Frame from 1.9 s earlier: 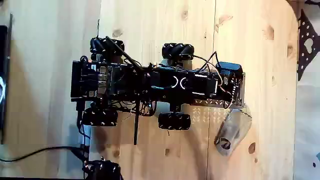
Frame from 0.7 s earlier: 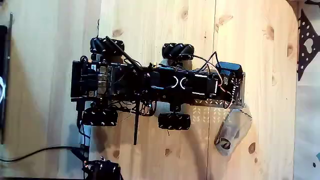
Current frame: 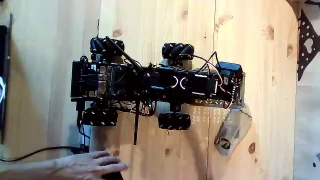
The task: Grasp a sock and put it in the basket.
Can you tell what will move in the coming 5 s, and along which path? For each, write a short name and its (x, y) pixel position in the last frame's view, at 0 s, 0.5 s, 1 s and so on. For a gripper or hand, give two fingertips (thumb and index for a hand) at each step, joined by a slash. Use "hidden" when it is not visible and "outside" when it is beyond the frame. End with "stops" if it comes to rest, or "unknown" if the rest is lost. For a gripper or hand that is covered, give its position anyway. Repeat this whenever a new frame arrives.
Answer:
human hand: (101, 179)/(127, 166) (106, 179)/(119, 165) outside outside outside outside outside outside outside outside outside
gripper: (232, 94)/(232, 94) (238, 95)/(238, 95) (297, 103)/(297, 104) (296, 123)/(296, 123) (294, 135)/(294, 135) (296, 152)/(296, 153) (311, 176)/(311, 176) (312, 176)/(318, 179) (276, 158)/(293, 165) (250, 155)/(266, 160) (238, 154)/(254, 156)

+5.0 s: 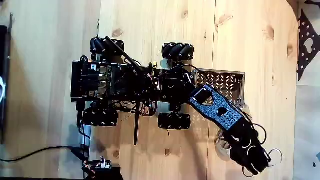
white sock: (234, 132) (234, 132) (233, 131) (247, 126) (274, 108) (293, 91) (294, 81) (269, 73) (245, 76) (236, 82) (232, 87)
gripper: (238, 154)/(254, 156) (232, 151)/(248, 151) (224, 151)/(235, 149) (244, 144)/(245, 144) (277, 118)/(278, 118) (303, 100)/(304, 100) (306, 90)/(307, 90) (282, 75)/(282, 75) (253, 81)/(253, 81) (240, 90)/(240, 90) (237, 96)/(239, 96)

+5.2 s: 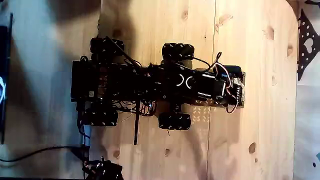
white sock: (230, 89) (228, 91) (225, 94) (225, 96) stops
gripper: (234, 98)/(244, 99) (235, 101)/(259, 101) (227, 92)/(250, 87) (250, 82)/(256, 82) (246, 82)/(246, 82) (234, 91)/(234, 92) (233, 94)/(233, 94) (233, 89)/(234, 89) stops

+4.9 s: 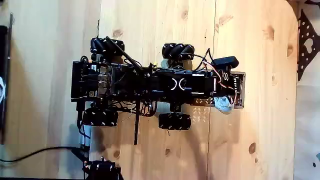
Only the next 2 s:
human hand: outside (24, 179)/(42, 177) (31, 165)/(23, 152) (30, 165)/(25, 150) outside

